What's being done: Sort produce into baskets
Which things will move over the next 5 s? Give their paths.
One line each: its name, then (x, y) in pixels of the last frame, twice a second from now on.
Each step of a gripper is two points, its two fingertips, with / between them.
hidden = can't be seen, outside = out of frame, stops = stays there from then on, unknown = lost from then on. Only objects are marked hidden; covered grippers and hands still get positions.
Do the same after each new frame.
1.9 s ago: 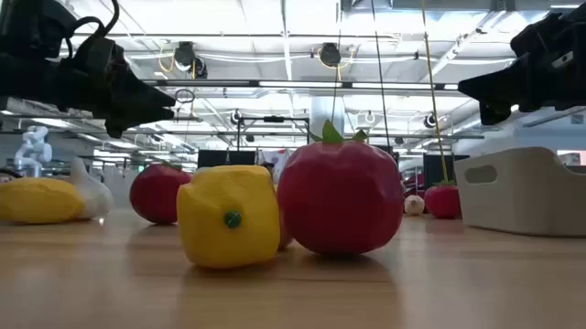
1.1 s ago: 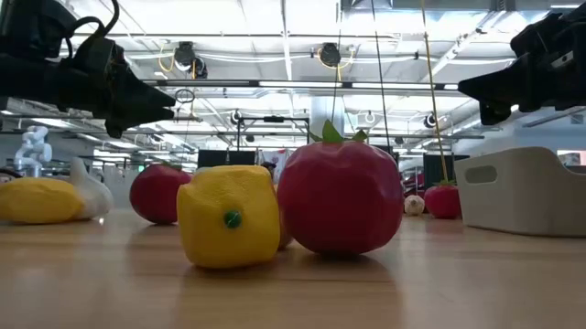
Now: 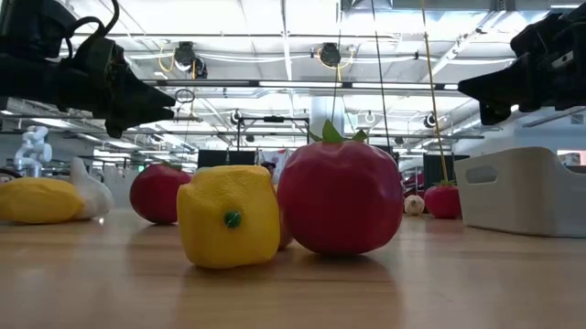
robot's left gripper: (174, 116)/(175, 105) (174, 116)/(175, 105) (174, 115)/(175, 103) (175, 111)/(175, 93) (209, 71)/(208, 59) (176, 63)/(170, 49) (151, 84)/(143, 72) (109, 144)/(105, 142) (82, 147)/(76, 148) (84, 155)/(77, 157) (87, 167)/(79, 173)
robot's right gripper: (458, 88)/(458, 88) (458, 88)/(458, 88) (458, 88)/(458, 88) (457, 89)/(457, 89) (451, 97)/(451, 97) (405, 48)/(405, 48) (342, 13)/(342, 13) (307, 35)/(307, 35) (311, 40)/(311, 40) (310, 50)/(310, 50) (310, 51)/(310, 51)

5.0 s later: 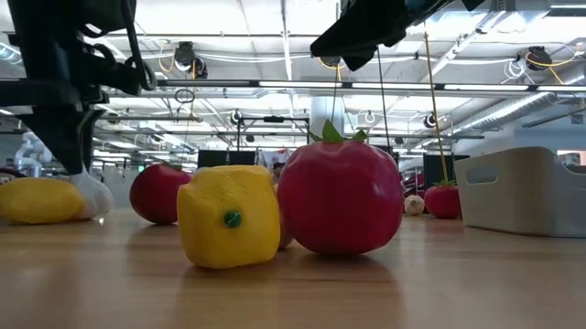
white garlic bulb: (89, 194) (89, 192) (124, 155) (142, 142) (133, 159) hidden hidden hidden hidden hidden hidden
robot's left gripper: (87, 167)/(79, 173) (82, 168)/(81, 169) (115, 130)/(115, 130) (145, 120)/(145, 120) (132, 139)/(132, 139) (126, 144)/(127, 146) (139, 145)/(139, 147) (172, 139)/(172, 137) (256, 99)/(254, 93) (336, 150)/(337, 148) (364, 164)/(366, 162)
robot's right gripper: (310, 51)/(310, 51) (311, 52)/(311, 52) (313, 60)/(313, 60) (313, 61)/(313, 61) (314, 62)/(314, 62) (314, 63)/(314, 63) (314, 63)/(314, 63) (314, 63)/(314, 63) (319, 70)/(319, 70) (382, 131)/(382, 131) (403, 144)/(403, 144)

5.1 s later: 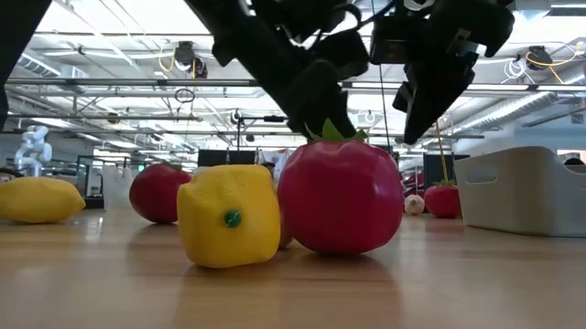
beige garlic bulb: hidden hidden hidden hidden (300, 127) (205, 130) (158, 146) hidden hidden hidden hidden
robot's left gripper: (365, 169)/(369, 169) (365, 193)/(375, 204) (365, 206)/(373, 218) (369, 196)/(375, 202) (301, 108)/(304, 113) (196, 115)/(198, 114) (162, 150)/(167, 154) (151, 151)/(158, 158) (152, 153)/(161, 159) (168, 158)/(174, 154) (207, 120)/(200, 96)
robot's right gripper: (408, 145)/(408, 145) (418, 123)/(418, 123) (419, 119)/(419, 119) (419, 119)/(419, 119) (419, 119)/(419, 119) (407, 110)/(407, 110) (389, 104)/(389, 104) (388, 103)/(388, 103) (388, 103)/(388, 103) (388, 103)/(388, 103) (382, 97)/(382, 97)

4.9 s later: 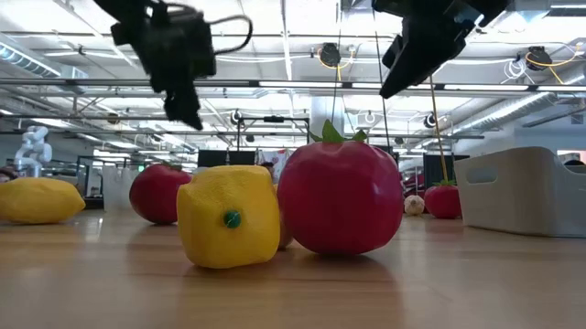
robot's left gripper: (201, 128)/(198, 106) (227, 55)/(193, 16) (255, 99)/(206, 76) (273, 126)/(235, 112) (286, 156)/(258, 151) (284, 181)/(255, 180) (283, 188)/(253, 187) stops
robot's right gripper: (381, 97)/(381, 97) (386, 95)/(386, 95) (394, 90)/(394, 90) (390, 91)/(390, 91) (380, 82)/(380, 82) stops

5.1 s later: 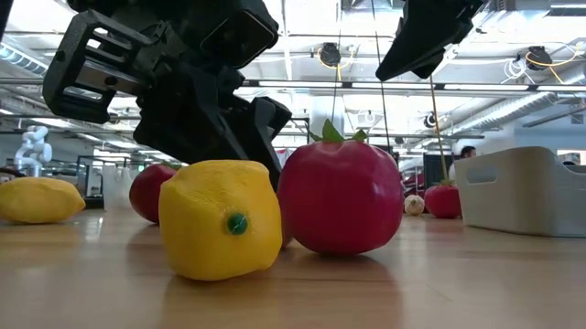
white garlic bulb: (269, 222) (269, 222) (254, 190) (215, 111) (198, 130) (180, 150) hidden hidden hidden hidden hidden
robot's left gripper: (281, 188)/(255, 188) (272, 190)/(261, 190) (255, 170)/(255, 170) (215, 94)/(215, 94) (175, 121)/(175, 121) (174, 144)/(174, 144) (175, 145)/(175, 147) (204, 122)/(201, 117) (242, 19)/(228, 7) outside outside
robot's right gripper: (378, 79)/(378, 79) (377, 79)/(377, 79) (378, 79)/(378, 79) (378, 79)/(378, 79) (367, 68)/(367, 68) (358, 71)/(358, 71) (357, 78)/(357, 78) (368, 82)/(368, 82) (377, 89)/(377, 89) (475, 39)/(475, 39) outside

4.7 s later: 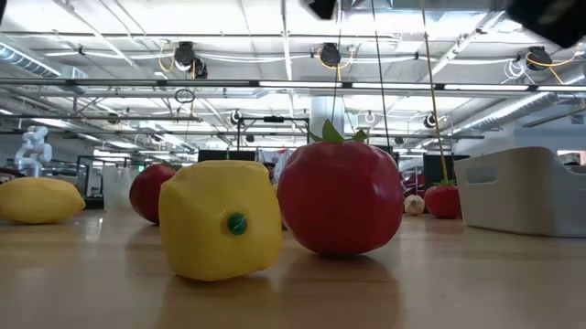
beige garlic bulb: hidden hidden hidden hidden hidden hidden hidden hidden (570, 138) (350, 100) (234, 99)
robot's left gripper: outside outside outside outside outside outside outside outside (512, 133)/(514, 133) (296, 85)/(296, 85) (201, 90)/(201, 90)

